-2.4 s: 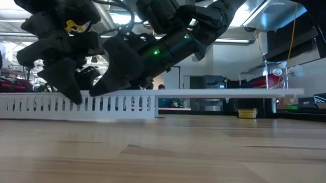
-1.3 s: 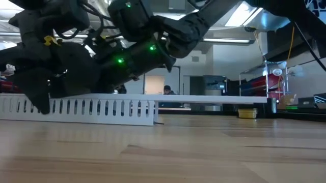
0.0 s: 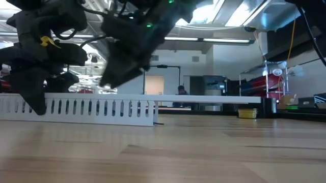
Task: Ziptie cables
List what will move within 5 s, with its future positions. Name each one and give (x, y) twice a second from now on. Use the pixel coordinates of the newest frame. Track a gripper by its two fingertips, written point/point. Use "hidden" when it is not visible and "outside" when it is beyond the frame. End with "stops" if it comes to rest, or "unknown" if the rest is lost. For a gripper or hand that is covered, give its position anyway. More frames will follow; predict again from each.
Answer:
white slotted cable duct: (37, 108) (41, 108) (63, 108) (90, 105) (99, 104) (99, 108) (99, 111) stops
long white duct cover: (151, 98) (151, 98) (172, 97) (203, 98) (211, 98) (207, 98) (203, 98) (202, 98) (202, 98) (204, 97) (205, 98)
robot's left gripper: (55, 117)/(38, 117) (61, 116)/(44, 116) (73, 114)/(58, 113) (111, 116)/(101, 115) (110, 109)/(96, 108) (89, 96)/(69, 94) (85, 101)/(66, 97) (81, 103)/(65, 101) (81, 103)/(66, 100) stops
robot's right gripper: (100, 84)/(110, 87) (152, 96)/(153, 97) (199, 86)/(196, 87) (186, 59)/(185, 69) (181, 62)/(182, 71) (160, 46)/(162, 58) (116, 55)/(124, 69) (117, 69)/(125, 80) (117, 85)/(128, 92) (121, 93)/(132, 97) (123, 96)/(134, 98)

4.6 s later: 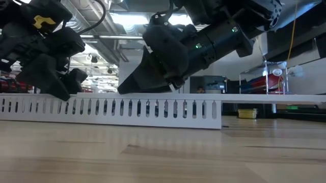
white slotted cable duct: (101, 110) (101, 111) (100, 111) (96, 111) (91, 110) (86, 110) (84, 110) (82, 110) stops
long white duct cover: (205, 97) (205, 98) (203, 98) (195, 98) (187, 97) (184, 97) (184, 97) (184, 97) (183, 98) (182, 98) (175, 98)
robot's left gripper: (82, 102)/(67, 99) (82, 102)/(67, 99) (81, 102)/(66, 99) (81, 103)/(65, 100) (77, 105)/(60, 102) (69, 105)/(52, 101) (64, 106)/(46, 102) (73, 95)/(50, 89) (46, 111)/(23, 108) (52, 114)/(26, 112) (56, 108)/(39, 105)
robot's right gripper: (122, 94)/(133, 97) (124, 96)/(135, 98) (125, 99)/(135, 101) (120, 97)/(129, 99) (104, 97)/(115, 99) (105, 98)/(115, 101) (106, 99)/(116, 101) (106, 100)/(116, 102) (106, 100)/(115, 102) (106, 101)/(116, 102) (101, 96)/(111, 99)

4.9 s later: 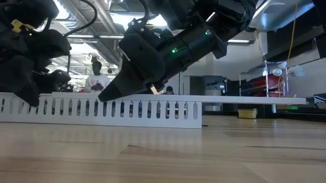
white slotted cable duct: (81, 110) (80, 109) (76, 109) (80, 110) (107, 110) (110, 110) (112, 110) (122, 111) stops
long white duct cover: (179, 98) (162, 96) (155, 96) (162, 97) (185, 99) (187, 99) (189, 99) (201, 99) stops
robot's left gripper: (56, 108)/(39, 106) (55, 108)/(37, 106) (50, 111)/(28, 106) (62, 107)/(38, 101) (87, 107)/(70, 104) (68, 95)/(49, 89) (70, 100)/(51, 97) (80, 105)/(64, 105) stops
robot's right gripper: (103, 97)/(112, 99) (81, 94)/(94, 97) (80, 98)/(92, 100) (81, 97)/(93, 100) (120, 92)/(126, 97) (109, 82)/(117, 91) (105, 87)/(114, 95) (105, 95)/(114, 101) (119, 74)/(125, 83) (120, 96)/(129, 97) (123, 107)/(128, 108)

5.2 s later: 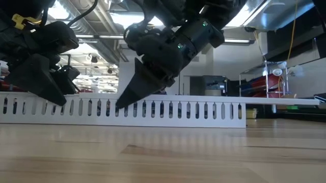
long white duct cover: (199, 99) (191, 97) (186, 96) (189, 97) (191, 98) stops
robot's left gripper: (77, 107)/(65, 107) (76, 108)/(63, 108) (75, 108)/(63, 108) (78, 107)/(64, 106) (74, 94)/(53, 92) (58, 93)/(33, 89) (61, 104)/(40, 105) (63, 105)/(45, 105) (65, 105)/(48, 106) stops
robot's right gripper: (119, 103)/(124, 104) (108, 100)/(114, 102) (95, 97)/(104, 101) (89, 93)/(101, 99) (120, 79)/(128, 86) (122, 74)/(129, 83) (119, 90)/(127, 96) (118, 85)/(124, 94) (123, 94)/(130, 99) (120, 91)/(123, 93) (126, 89)/(133, 96)

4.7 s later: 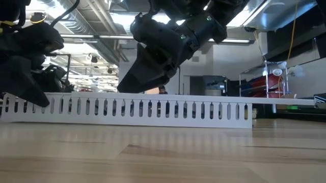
white slotted cable duct: (127, 110) (126, 110) (127, 110) (124, 111) (121, 108) (117, 109) (106, 110) (120, 108) (144, 111) (149, 111) (149, 111)
long white duct cover: (193, 99) (192, 99) (193, 99) (183, 99) (171, 95) (157, 95) (144, 96) (160, 95) (175, 98) (179, 98) (179, 98)
robot's left gripper: (65, 105)/(49, 105) (65, 105)/(49, 105) (65, 104)/(49, 105) (64, 105)/(48, 106) (65, 105)/(48, 105) (63, 106)/(46, 106) (63, 106)/(45, 106) (75, 102)/(59, 100) (100, 84)/(81, 79) (60, 88)/(37, 86) (62, 99)/(41, 95)
robot's right gripper: (120, 89)/(126, 93) (122, 89)/(131, 95) (117, 97)/(125, 101) (111, 97)/(118, 100) (90, 93)/(100, 96) (72, 95)/(85, 99) (46, 93)/(63, 98) (72, 97)/(89, 101) (126, 97)/(133, 100) (115, 78)/(125, 86) (114, 77)/(124, 86)

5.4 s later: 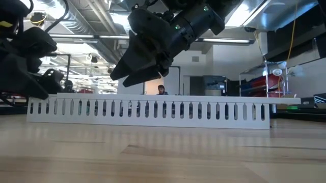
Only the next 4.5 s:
white slotted cable duct: (149, 111) (149, 111) (149, 111) (150, 110) (150, 110) (148, 111) (145, 111) (142, 111) (134, 110) (135, 111)
long white duct cover: (179, 98) (179, 98) (179, 98) (180, 98) (180, 98) (173, 98) (166, 98) (160, 98) (145, 97) (143, 97)
robot's left gripper: (66, 101)/(46, 98) (68, 98)/(45, 96) (73, 102)/(51, 101) (69, 105)/(52, 104) (69, 105)/(52, 104) (67, 106)/(50, 105) (64, 109)/(45, 108) (63, 109)/(42, 108) (72, 102)/(45, 99) (40, 95)/(18, 88)
robot's right gripper: (113, 77)/(124, 84) (114, 78)/(125, 84) (114, 79)/(126, 85) (109, 92)/(121, 97) (106, 95)/(117, 99) (100, 94)/(109, 97) (88, 99)/(100, 102) (83, 95)/(95, 99) (61, 95)/(76, 99) (70, 101)/(84, 104)

